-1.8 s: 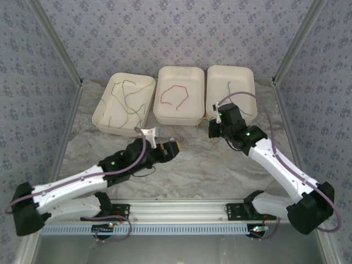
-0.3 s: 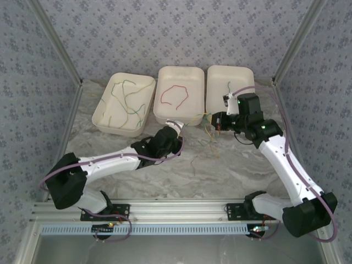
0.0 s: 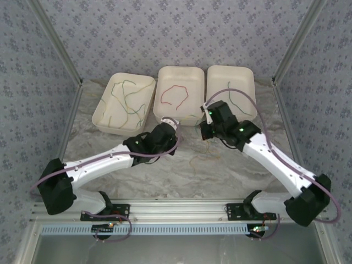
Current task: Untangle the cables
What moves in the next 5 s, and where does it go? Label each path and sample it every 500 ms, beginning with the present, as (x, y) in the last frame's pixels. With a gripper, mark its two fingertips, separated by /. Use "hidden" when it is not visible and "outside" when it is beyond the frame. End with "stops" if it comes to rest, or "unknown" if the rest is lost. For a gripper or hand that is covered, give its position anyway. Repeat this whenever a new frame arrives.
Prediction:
yellow-green striped cable: (195, 126) (189, 147) (184, 146) (181, 142) (179, 138) (178, 136) (178, 133) (179, 128) (179, 122) (175, 122) (176, 118)
yellow cable: (203, 157) (202, 156) (194, 164) (193, 163) (192, 162) (191, 160) stops
robot's left gripper: (174, 138)/(174, 138) (161, 153)/(161, 154) (158, 157)/(158, 157) (163, 156)/(163, 156) (165, 155)/(166, 155) (165, 154)/(165, 154) (165, 154)/(165, 154) (164, 153)/(164, 153) (155, 135)/(155, 135) (148, 130)/(148, 130) (143, 137)/(143, 137)
robot's right gripper: (204, 125)/(205, 125) (195, 143)/(196, 143) (192, 141)/(200, 138) (199, 157)/(206, 159) (192, 150)/(197, 154) (190, 140)/(192, 141) (193, 137)/(196, 140) (192, 141)/(192, 141) (204, 141)/(204, 141) (210, 144)/(210, 144) (210, 124)/(210, 124)

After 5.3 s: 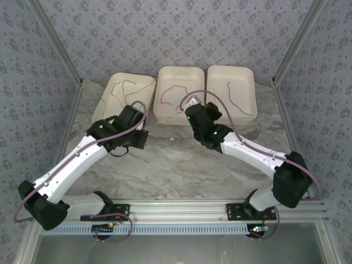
yellow-green striped cable: (179, 113) (158, 91) (136, 68) (120, 68) (119, 89) (119, 98) (118, 102) stops
yellow cable: (191, 158) (191, 158) (191, 158) (191, 158) (191, 158) (191, 158) (191, 158) (192, 157) (193, 156) (194, 155) (188, 143)
robot's left gripper: (140, 138)/(141, 138) (144, 134)/(145, 134) (127, 94)/(127, 94) (116, 89)/(116, 89) (121, 105)/(121, 105) (124, 117)/(123, 106) (122, 110)/(124, 95) (162, 154)/(170, 153) (173, 168)/(183, 171) (180, 167)/(180, 167) (179, 127)/(180, 128)
robot's right gripper: (212, 105)/(212, 105) (195, 120)/(205, 105) (213, 122)/(230, 115) (206, 139)/(219, 135) (205, 143)/(217, 140) (205, 144)/(217, 141) (202, 147)/(214, 146) (216, 149)/(222, 154) (213, 146)/(217, 154) (215, 149)/(219, 157) (211, 136)/(221, 140)

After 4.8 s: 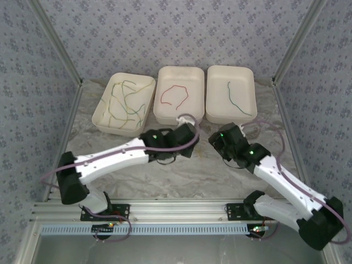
yellow cable: (195, 154) (178, 126) (174, 118) (175, 118) (170, 117) (146, 112) (142, 111) (157, 111) (157, 109) (155, 109) (155, 109)
robot's left gripper: (187, 142)/(187, 142) (175, 113)/(175, 113) (169, 110)/(169, 111) (168, 112)/(169, 112) (152, 101)/(152, 102) (136, 97)/(137, 97) (130, 83)/(130, 83) (146, 89)/(146, 89) stops
robot's right gripper: (213, 139)/(219, 146) (197, 144)/(209, 141) (186, 144)/(197, 138) (184, 138)/(195, 131) (187, 140)/(188, 139) (184, 148)/(185, 147) (182, 159)/(190, 151) (174, 129)/(182, 134) (171, 122)/(175, 124) (164, 130)/(170, 131) (160, 134)/(169, 135)

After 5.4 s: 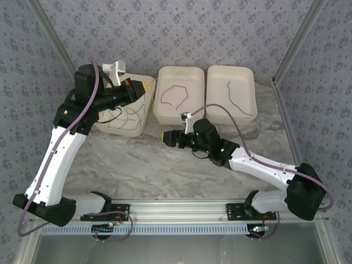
yellow cable: (155, 109) (158, 111) (157, 111) (155, 111) (147, 113) (147, 116) (152, 122) (162, 132) (175, 156) (175, 164) (176, 162)
robot's left gripper: (147, 87)/(147, 87) (147, 90)/(147, 90) (148, 91)/(148, 91) (145, 87)/(145, 87) (134, 84)/(134, 83) (136, 89)/(136, 89) (136, 105)/(136, 105) (134, 114)/(135, 114) (124, 101)/(124, 100) (145, 134)/(146, 133) (159, 156)/(164, 155)
robot's right gripper: (162, 135)/(171, 134) (164, 140)/(173, 137) (160, 138)/(170, 132) (163, 140)/(163, 139) (157, 151)/(157, 151) (152, 162)/(152, 161) (168, 156)/(168, 156) (181, 152)/(181, 152) (179, 156)/(180, 156) (178, 161)/(178, 161) (186, 161)/(186, 161)

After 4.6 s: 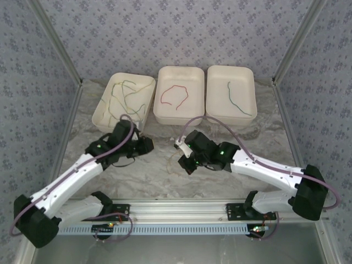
yellow cable: (174, 163) (176, 162) (176, 162) (176, 162) (175, 157) (170, 134) (165, 111) (160, 96) (155, 92) (148, 97) (142, 102)
robot's left gripper: (149, 146)/(152, 144) (161, 156)/(166, 156) (164, 154)/(174, 156) (168, 152)/(176, 157) (174, 151)/(177, 153) (172, 142)/(172, 142) (164, 122)/(165, 122) (147, 94)/(147, 94) (145, 93)/(145, 93) (133, 99)/(133, 99) (116, 106)/(116, 106)
robot's right gripper: (180, 161)/(181, 161) (188, 162)/(188, 162) (187, 162)/(187, 162) (186, 162)/(187, 162) (186, 162)/(186, 162) (183, 168)/(191, 161) (192, 158)/(207, 151) (173, 146)/(189, 140) (147, 136)/(163, 124) (156, 118)/(156, 118) (178, 118)/(179, 117)

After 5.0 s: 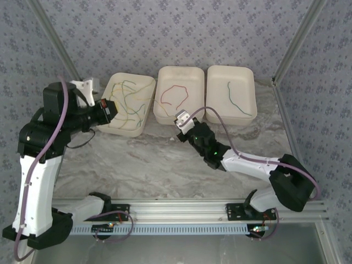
yellow cable: (142, 102) (136, 96) (131, 91) (121, 84) (125, 91) (127, 99) (128, 103) stops
robot's left gripper: (116, 106)/(116, 106) (109, 128)/(109, 128) (112, 121)/(112, 120) (99, 118)/(99, 118) (105, 119)/(105, 119) (105, 118)/(105, 118) (109, 117)/(111, 113) (108, 114)/(116, 101) (127, 87)/(138, 86) (132, 101)/(141, 103) (132, 105)/(142, 109)
robot's right gripper: (178, 118)/(178, 117) (205, 96)/(205, 96) (163, 78)/(164, 78) (141, 69)/(142, 69) (143, 81)/(146, 80) (140, 69)/(151, 67) (139, 65)/(150, 63) (148, 76)/(156, 75) (176, 94)/(185, 93) (186, 120)/(195, 119) (188, 125)/(197, 124)

